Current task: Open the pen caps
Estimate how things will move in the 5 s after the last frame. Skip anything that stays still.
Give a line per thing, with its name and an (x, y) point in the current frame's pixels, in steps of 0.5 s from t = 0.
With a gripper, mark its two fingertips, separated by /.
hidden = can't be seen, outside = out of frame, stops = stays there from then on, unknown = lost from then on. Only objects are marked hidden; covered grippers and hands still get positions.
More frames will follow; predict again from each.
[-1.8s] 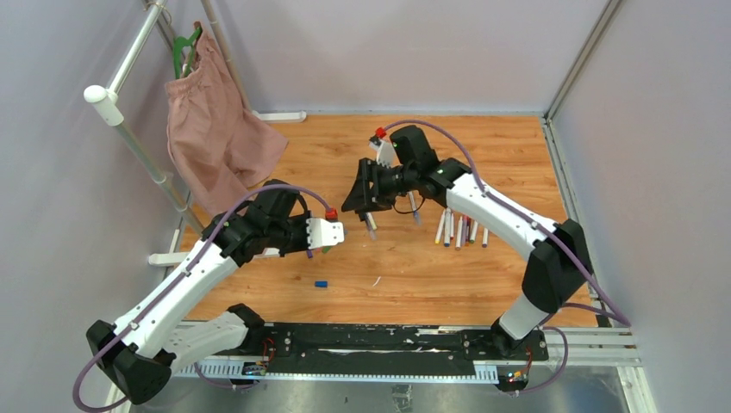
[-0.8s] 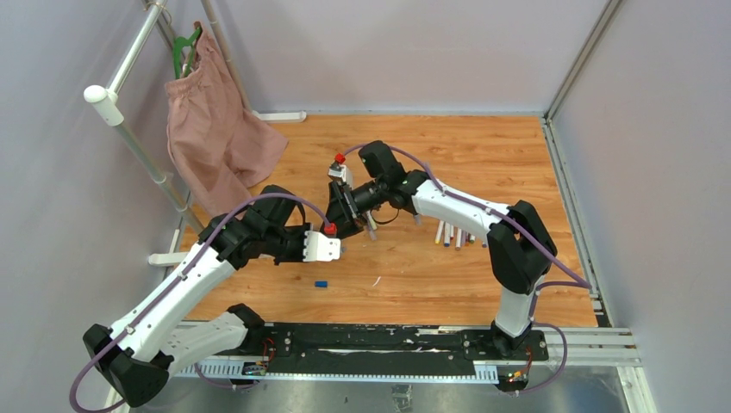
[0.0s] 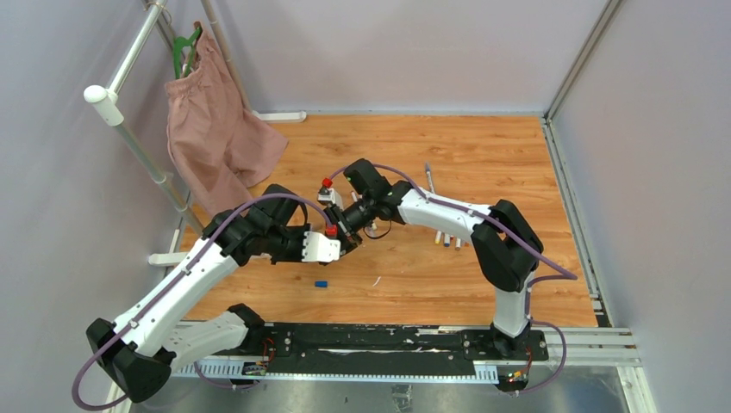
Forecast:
white pen with grey cap: hidden hidden hidden hidden (383, 264) (451, 228) (459, 223) stops
robot's left gripper: (302, 248)/(301, 252) (309, 254)/(307, 263) (313, 256)/(310, 268) (318, 259)/(318, 261) (298, 241)/(298, 244) (320, 236)/(320, 238) (317, 235)/(320, 246) (313, 206)/(325, 233) (304, 202)/(319, 232) (302, 201)/(317, 232) (290, 187)/(310, 218)
robot's right gripper: (321, 263)/(322, 263) (330, 270)/(331, 271) (332, 271)/(332, 271) (339, 271)/(340, 272) (382, 275)/(383, 275) (441, 228)/(443, 229) (465, 227)/(467, 228) (460, 219)/(462, 219) (456, 221)/(461, 222) (458, 220)/(460, 221) (391, 189)/(402, 188)

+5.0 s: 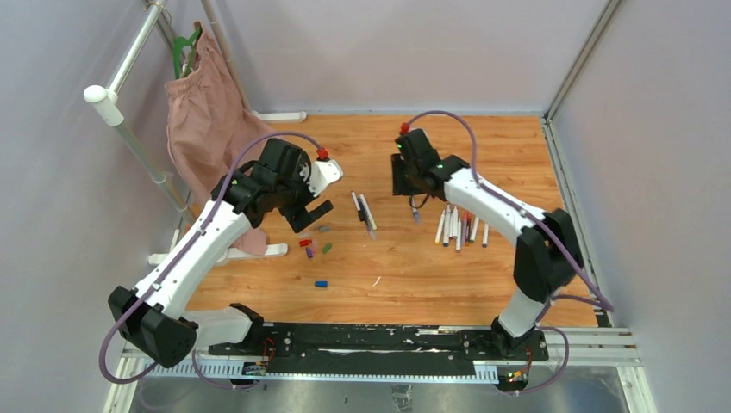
white pen with yellow ends: (368, 211) (368, 211) (368, 211) (370, 211) (372, 211) (372, 204) (371, 196) (346, 188) (340, 179) (334, 186) (330, 229)
pale yellow pen cap: (373, 225) (373, 225) (374, 225) (375, 224) (376, 224) (374, 218) (372, 210) (345, 208) (334, 197) (324, 195) hidden
robot's left gripper: (292, 187)/(311, 218) (284, 189)/(304, 220) (283, 190)/(304, 221) (284, 191)/(305, 221) (284, 191)/(305, 221) (287, 192)/(308, 223) (296, 196)/(317, 225) (321, 193)/(342, 219) (330, 198)/(339, 209) (321, 205)/(322, 206) (310, 232)/(310, 235)
robot's right gripper: (395, 189)/(406, 189) (370, 207)/(373, 207) (369, 205)/(374, 203) (365, 206)/(370, 204) (369, 209)/(373, 208) (371, 204)/(373, 203) (371, 191)/(371, 191) (347, 178)/(347, 178) (340, 173)/(340, 173) (347, 170)/(362, 171) (333, 210)/(345, 211)

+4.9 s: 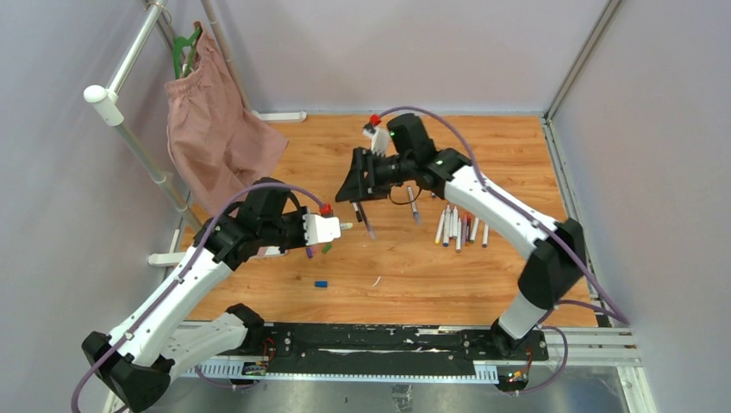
white pen with yellow ends: (330, 228) (331, 240) (361, 263) (400, 250) (438, 228) stops
robot's left gripper: (311, 230)/(311, 233) (309, 235)/(309, 238) (302, 240)/(302, 242) (303, 236)/(302, 239) (315, 247)/(315, 249) (315, 242)/(316, 255) (314, 207)/(323, 239) (304, 201)/(318, 235) (285, 190)/(306, 221) stops
robot's right gripper: (336, 200)/(348, 201) (318, 245)/(322, 247) (344, 267)/(344, 267) (385, 265)/(386, 265) (440, 221)/(442, 222) (461, 222)/(463, 223) (460, 224)/(467, 225) (461, 216)/(466, 217) (372, 189)/(377, 188) (360, 214)/(366, 212) (368, 221)/(373, 218)

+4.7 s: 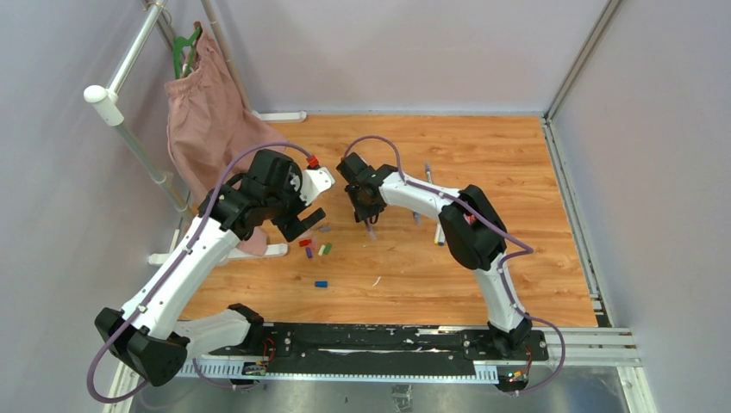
thin purple pen: (368, 220) (372, 220) (373, 215) (360, 191) (342, 177) (341, 175) (337, 188) (332, 223) (334, 239) (345, 251) (372, 269)
clear pen cap: (372, 235) (378, 234) (378, 229) (361, 210) (339, 199) (335, 195) (324, 201) hidden hidden hidden hidden
robot's left gripper: (283, 194)/(303, 225) (284, 195)/(304, 226) (287, 198)/(308, 228) (307, 193)/(329, 221) (326, 195)/(343, 220) (328, 193)/(339, 205) (325, 202)/(326, 203) (308, 227)/(308, 229) (307, 237)/(307, 239) (307, 238)/(307, 239) (297, 236)/(297, 238)
robot's right gripper: (364, 218)/(370, 215) (368, 220)/(372, 218) (371, 212)/(371, 212) (354, 168)/(354, 168) (342, 172)/(342, 172) (342, 173)/(342, 173) (345, 177)/(356, 178) (349, 189)/(361, 191) (325, 236)/(333, 239) (318, 249)/(320, 250) (355, 276)/(356, 276)

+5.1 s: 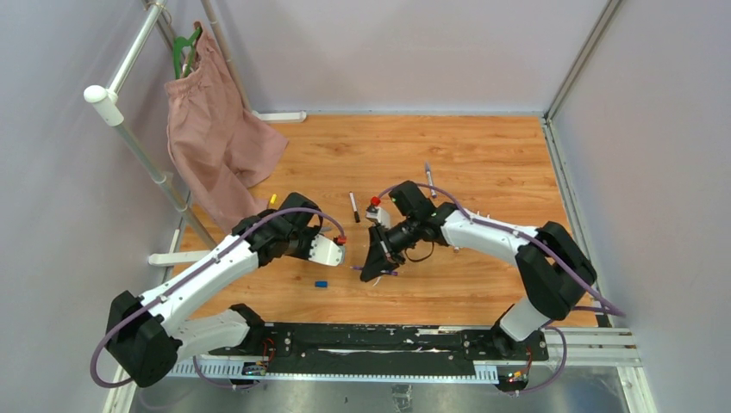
thin purple pen: (376, 272) (413, 247) (446, 228) (451, 225) (450, 225) hidden hidden hidden hidden hidden hidden
white marker with black tip: (354, 206) (354, 206) (354, 206) (354, 206) (354, 206) (354, 206) (355, 206) (356, 207) (352, 201) (344, 187) (336, 184)
black marker cap: (356, 217) (356, 217) hidden hidden (356, 217) (356, 217) (358, 217) (359, 217) (355, 213) (344, 204) (332, 200)
robot's left gripper: (296, 236)/(296, 237) (321, 237)/(321, 238) (323, 236)/(324, 247) (316, 200)/(326, 233) (298, 184)/(316, 218) (281, 180)/(304, 211) (277, 187)/(301, 217) (278, 189)/(302, 219) (285, 192)/(310, 220) (313, 193)/(336, 218) (329, 197)/(344, 214)
robot's right gripper: (363, 278)/(363, 278) (415, 241)/(416, 241) (459, 225)/(460, 225) (459, 221)/(464, 222) (456, 209)/(462, 210) (371, 188)/(385, 184) (349, 204)/(361, 200) (354, 201)/(355, 201) (353, 193)/(353, 193) (346, 177)/(346, 177) (335, 173)/(335, 173)

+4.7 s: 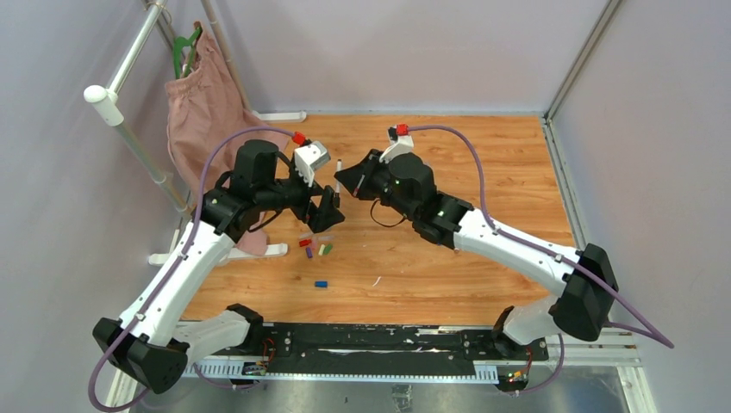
white marker with black tip: (338, 184) (334, 185) (327, 202) (326, 232) hidden hidden (416, 238) (457, 222) stops
black marker cap: (337, 201) (327, 200) hidden hidden hidden hidden hidden hidden (347, 250) stops
robot's left gripper: (324, 192)/(344, 216) (332, 203)/(337, 209) (313, 214)/(315, 218) (308, 233)/(308, 238) (308, 234)/(308, 239) (302, 234)/(301, 239) (319, 236)/(319, 240) (323, 237)/(323, 248) (316, 195)/(327, 230) (294, 183)/(315, 215) (287, 183)/(310, 214)
robot's right gripper: (338, 174)/(338, 174) (336, 174)/(336, 174) (348, 171)/(364, 171) (335, 222)/(346, 224) (323, 245)/(326, 246) (350, 266)/(350, 266) (412, 239)/(412, 239) (454, 222)/(454, 222) (457, 223)/(462, 223) (436, 199)/(446, 199) (407, 197)/(416, 196)

